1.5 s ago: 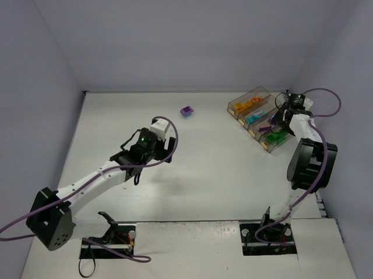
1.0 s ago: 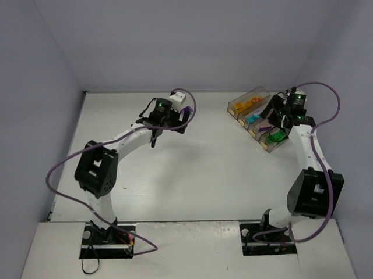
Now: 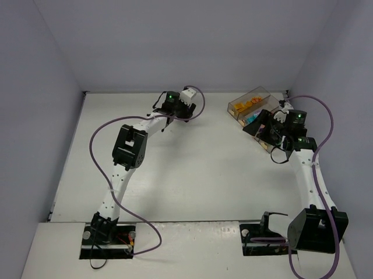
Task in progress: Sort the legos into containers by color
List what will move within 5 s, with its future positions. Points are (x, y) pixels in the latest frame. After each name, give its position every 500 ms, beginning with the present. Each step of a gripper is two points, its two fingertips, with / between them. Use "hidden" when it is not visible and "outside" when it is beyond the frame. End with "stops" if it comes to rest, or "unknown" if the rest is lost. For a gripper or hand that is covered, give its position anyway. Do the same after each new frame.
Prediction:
purple lego brick: hidden hidden (190, 95) (186, 98) (184, 100) (183, 100) (182, 101) (180, 101) (175, 109) (167, 128) (164, 133)
teal lego brick: hidden hidden (193, 101) (189, 104) (186, 107) (185, 107) (185, 107) (193, 118) (198, 125) hidden (251, 117)
robot's left gripper: (185, 108)/(193, 114) (189, 112)/(192, 113) (192, 96)/(194, 97) (187, 103)/(188, 104) (185, 103)/(186, 104) (184, 103)/(185, 104) (184, 104)/(185, 106) (183, 107)/(184, 109) (179, 110)/(181, 111) (166, 131)/(169, 133) (163, 135)/(166, 137)
robot's right gripper: (244, 129)/(255, 134) (241, 133)/(252, 138) (222, 131)/(230, 133) (207, 118)/(211, 116) (189, 113)/(191, 109) (184, 114)/(186, 110) (182, 114)/(183, 112) (187, 126)/(188, 124) (227, 115)/(231, 115) (257, 108)/(261, 109) (250, 112)/(257, 114)

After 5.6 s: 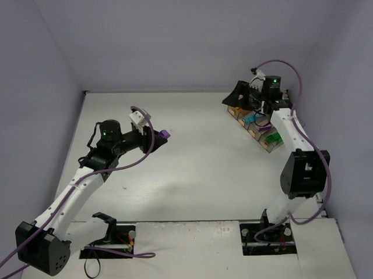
purple lego brick: (164, 135) (168, 138) (172, 138) (175, 133) (182, 128) hidden (265, 124) (259, 125) (258, 128) (257, 131) (256, 131)
robot's left gripper: (164, 136)/(167, 139) (169, 137)/(171, 141) (173, 136)/(175, 140) (173, 133)/(177, 141) (166, 130)/(178, 146) (146, 141)/(163, 151) (140, 146)/(157, 154) (140, 146)/(157, 155) (131, 146)/(150, 153) (106, 143)/(127, 143) (99, 150)/(121, 148)
robot's right gripper: (223, 102)/(231, 104) (177, 133)/(183, 132) (172, 140)/(176, 139) (174, 139)/(175, 139) (206, 121)/(208, 121) (263, 114)/(266, 115) (263, 121)/(266, 122) (258, 120)/(263, 122) (264, 106)/(275, 111) (271, 113)/(295, 117) (266, 138)/(291, 138)

